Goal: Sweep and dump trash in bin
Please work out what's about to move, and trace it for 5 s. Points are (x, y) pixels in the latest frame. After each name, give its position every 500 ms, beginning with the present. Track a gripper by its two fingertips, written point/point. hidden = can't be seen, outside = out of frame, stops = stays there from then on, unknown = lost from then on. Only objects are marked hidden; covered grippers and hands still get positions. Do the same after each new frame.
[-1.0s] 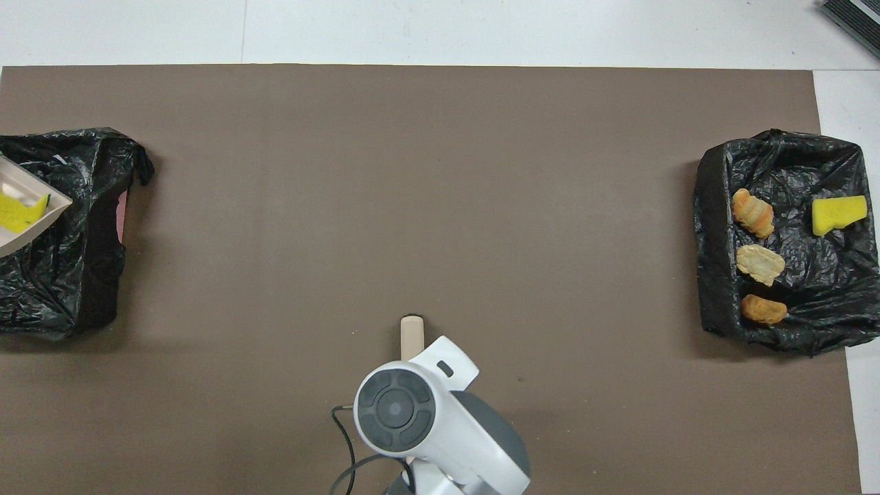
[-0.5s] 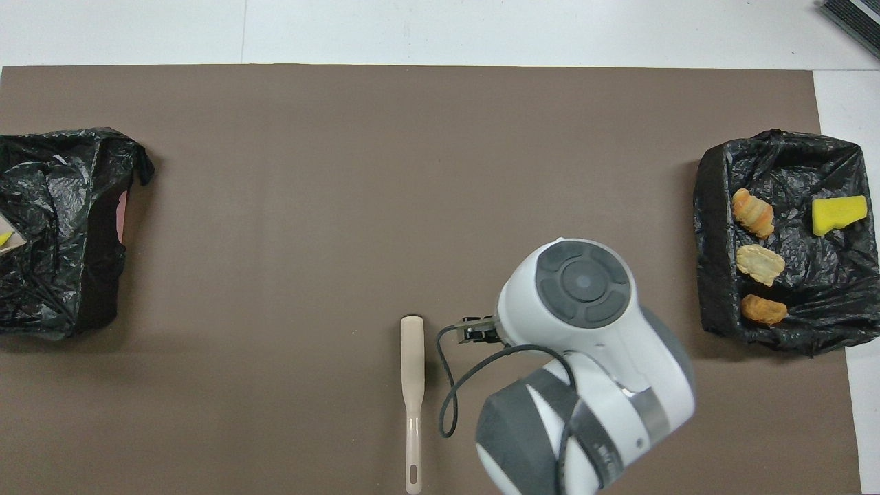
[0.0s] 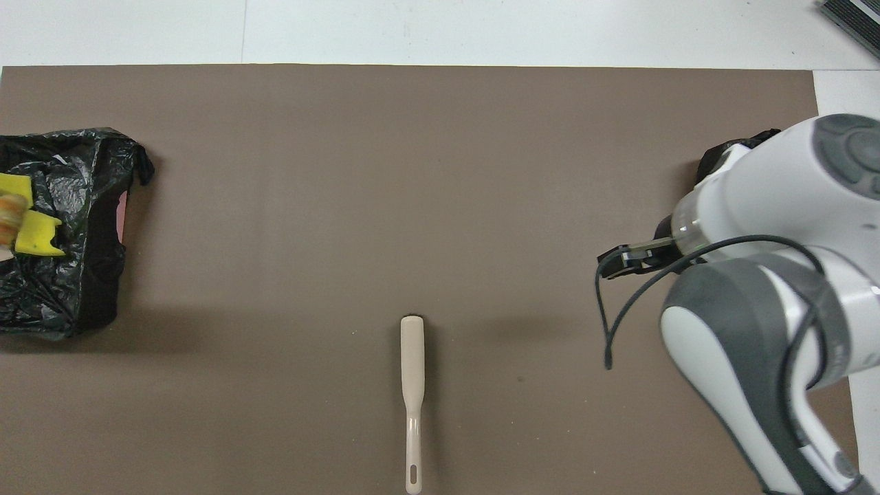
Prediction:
beige dustpan: hidden hidden hidden (36, 170) (163, 142) (323, 160) (408, 185) (418, 192) stops
yellow and green sponge piece: (38, 235) (15, 223) (14, 227) hidden (4, 224) hidden (14, 227) (14, 227) (14, 227) (14, 227) hidden
golden pastry piece: (8, 217) (20, 203) (16, 202) hidden hidden hidden (16, 202) (16, 202) (16, 202) (16, 202) hidden
robot's left gripper: outside outside outside outside (130, 223)/(107, 214) (319, 236)/(299, 233) (418, 257)/(400, 255) (423, 258)/(405, 257) (428, 256)/(405, 256) (390, 231)/(337, 236) (273, 235)/(211, 235)
robot's right gripper: (669, 262)/(607, 272) (791, 239)/(726, 250) (825, 237)/(754, 242) (817, 237)/(746, 242) stops

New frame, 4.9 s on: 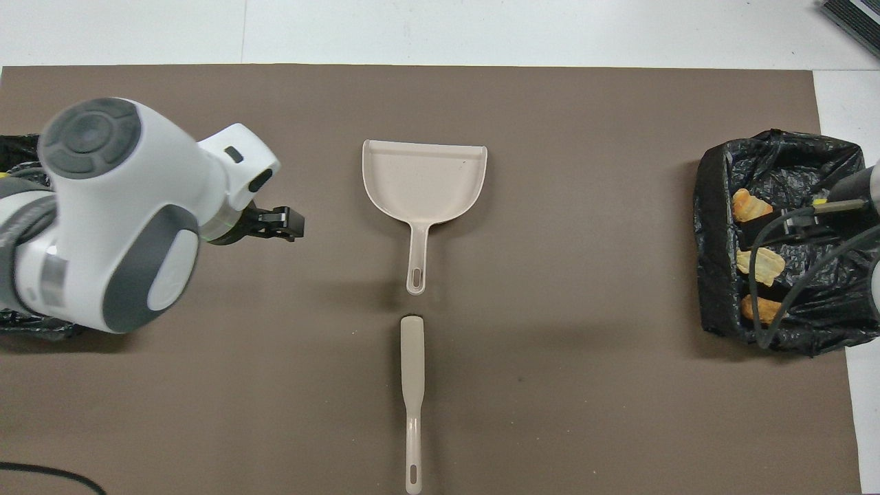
robot's left gripper: (288, 232)/(227, 233) (185, 248)/(113, 249) (114, 249)/(33, 251) (107, 250)/(24, 252) (94, 253)/(9, 255) stops

